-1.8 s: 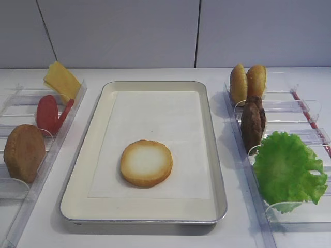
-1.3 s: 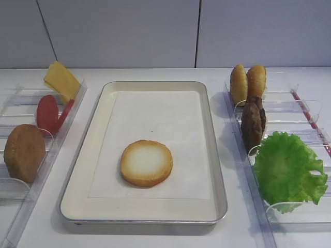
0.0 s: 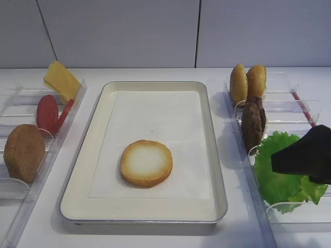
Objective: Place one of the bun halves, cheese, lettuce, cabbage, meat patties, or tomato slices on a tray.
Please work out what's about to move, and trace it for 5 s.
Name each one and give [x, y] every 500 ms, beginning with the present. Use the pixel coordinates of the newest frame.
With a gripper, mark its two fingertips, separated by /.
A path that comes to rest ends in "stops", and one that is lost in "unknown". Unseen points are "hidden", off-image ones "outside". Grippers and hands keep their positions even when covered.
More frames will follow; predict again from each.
round green lettuce leaf: [281, 168] [281, 169] [280, 168] [263, 145] [240, 114] [201, 102] [130, 130] [116, 151] [126, 154] [136, 157] [143, 159]
robot's right gripper: [278, 165]/[303, 175] [274, 163]/[297, 172] [283, 162]/[285, 163] [269, 148]/[270, 149] [266, 88]/[267, 89] [202, 93]/[203, 93] [129, 118]/[130, 118] [115, 143]/[116, 143] [140, 146]/[141, 146] [151, 146]/[152, 146] [158, 148]/[159, 148]

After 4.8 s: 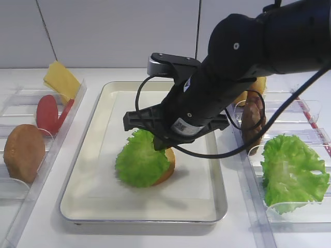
round green lettuce leaf: [143, 159] [145, 160] [147, 162] stops
robot's right gripper: [157, 147]/[158, 147] [150, 149]/[173, 147] [155, 147]/[183, 141] [164, 138]/[190, 124] [181, 128]/[204, 113] [211, 93]/[234, 73] [235, 75]/[261, 54] [317, 43]/outside outside outside outside

